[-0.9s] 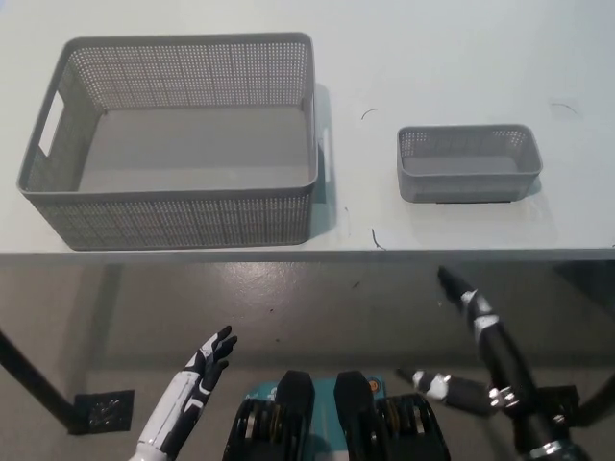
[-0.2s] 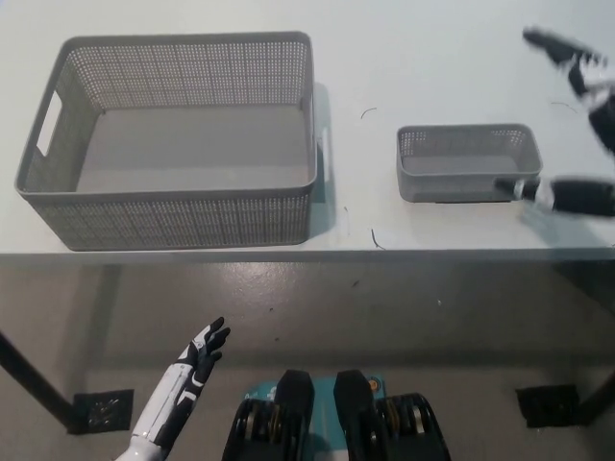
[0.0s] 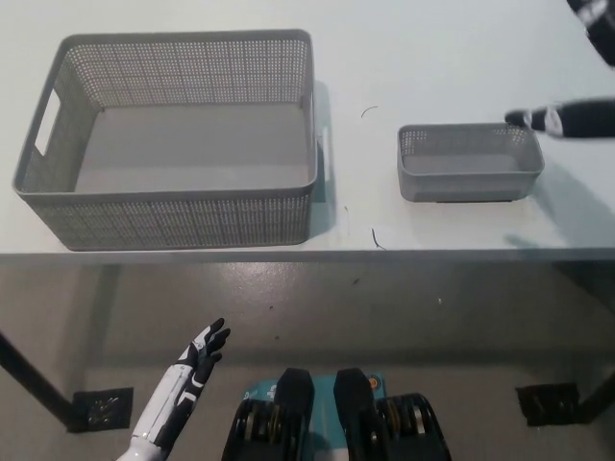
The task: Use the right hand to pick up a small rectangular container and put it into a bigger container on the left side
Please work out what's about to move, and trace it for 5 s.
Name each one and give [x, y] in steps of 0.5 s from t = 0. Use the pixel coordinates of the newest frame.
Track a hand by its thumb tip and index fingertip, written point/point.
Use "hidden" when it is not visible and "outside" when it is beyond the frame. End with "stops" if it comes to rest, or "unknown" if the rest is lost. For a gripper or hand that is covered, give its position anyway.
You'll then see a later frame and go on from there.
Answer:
small gray rectangular basket: [469, 162] [469, 162] [469, 162] [469, 162] [469, 162] [469, 162] [469, 162] [468, 159] [465, 142] [461, 67] hidden
left hand: [192, 344]/[222, 319] [193, 344]/[223, 319] [196, 341]/[226, 316] [200, 340]/[231, 316] [202, 340]/[232, 317] [205, 341]/[236, 317] [207, 340]/[238, 317] [211, 335]/[242, 312] [211, 332]/[243, 309] stops
right hand: [505, 118]/[538, 0] [507, 86]/[514, 0] [513, 61]/[493, 0] [479, 79]/[448, 11] [463, 138]/[434, 71] [462, 168]/[441, 102] [457, 190]/[440, 124] [456, 195]/[444, 129] [448, 167]/[451, 106] [440, 85]/[455, 46] outside

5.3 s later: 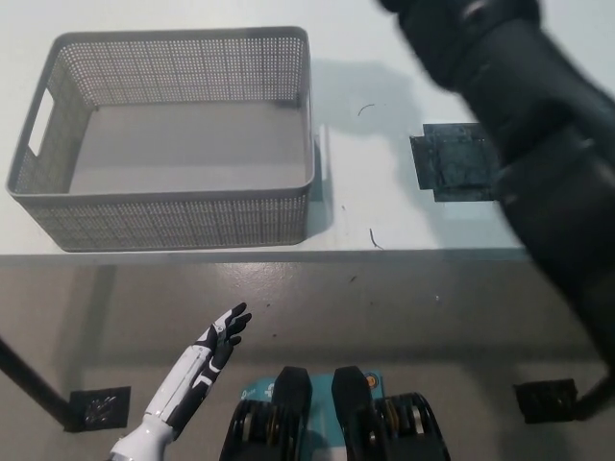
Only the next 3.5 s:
small gray rectangular basket: hidden [192, 17] [168, 80] [205, 149] stops
left hand: [212, 327]/[245, 303] [214, 326]/[246, 304] [219, 323]/[252, 301] [225, 317]/[259, 296] stops
right hand: outside outside [138, 87]/[148, 14] [168, 117]/[168, 23] [177, 100]/[179, 4] outside [372, 163]/[405, 93] [371, 335]/[407, 219]

